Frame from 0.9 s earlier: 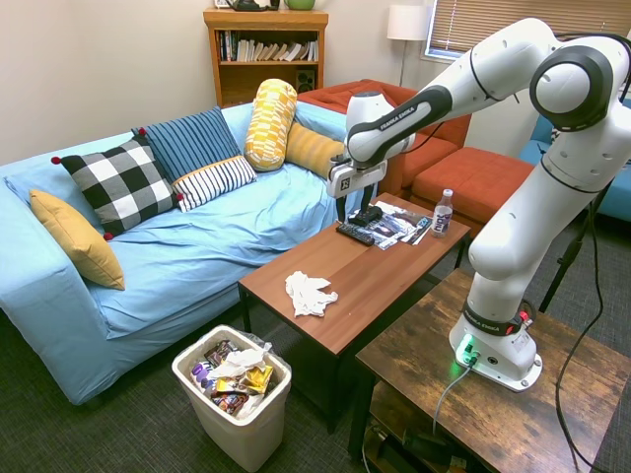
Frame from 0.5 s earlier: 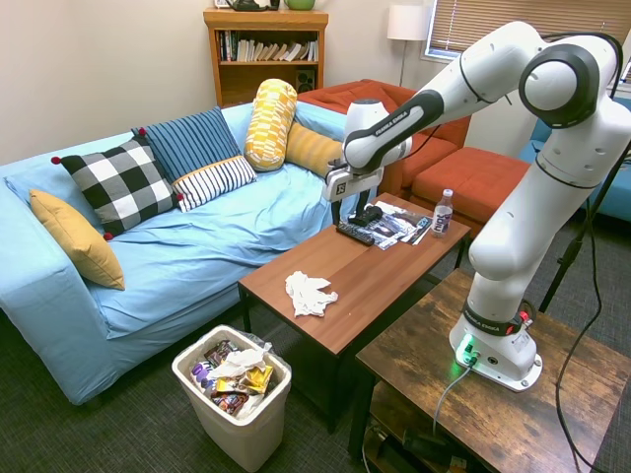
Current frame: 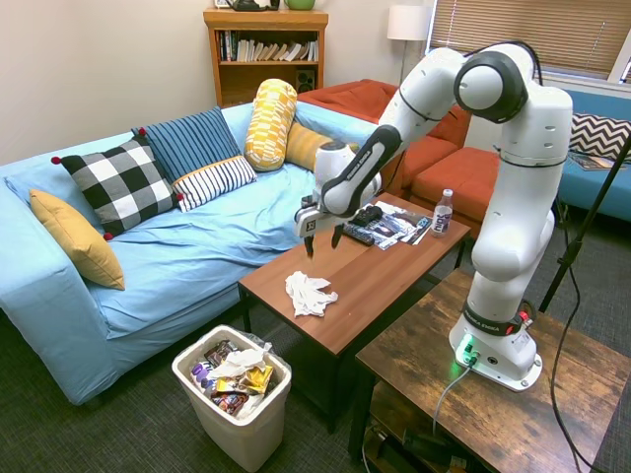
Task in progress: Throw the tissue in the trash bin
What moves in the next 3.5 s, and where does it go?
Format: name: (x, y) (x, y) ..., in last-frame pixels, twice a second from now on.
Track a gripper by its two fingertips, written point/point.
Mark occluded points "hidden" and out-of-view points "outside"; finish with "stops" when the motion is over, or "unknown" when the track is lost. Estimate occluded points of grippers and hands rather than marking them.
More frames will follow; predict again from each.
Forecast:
crumpled white tissue: (309, 294) (309, 294) (310, 294) (311, 294) (311, 294) (305, 293) (277, 294) (250, 335)
robot gripper: (311, 258)/(333, 248) (290, 286)/(314, 275) (292, 289)/(311, 280) (295, 291)/(309, 284) (296, 291)/(306, 285) (293, 284)/(298, 281) (267, 283)/(271, 280) (236, 320)/(240, 318)

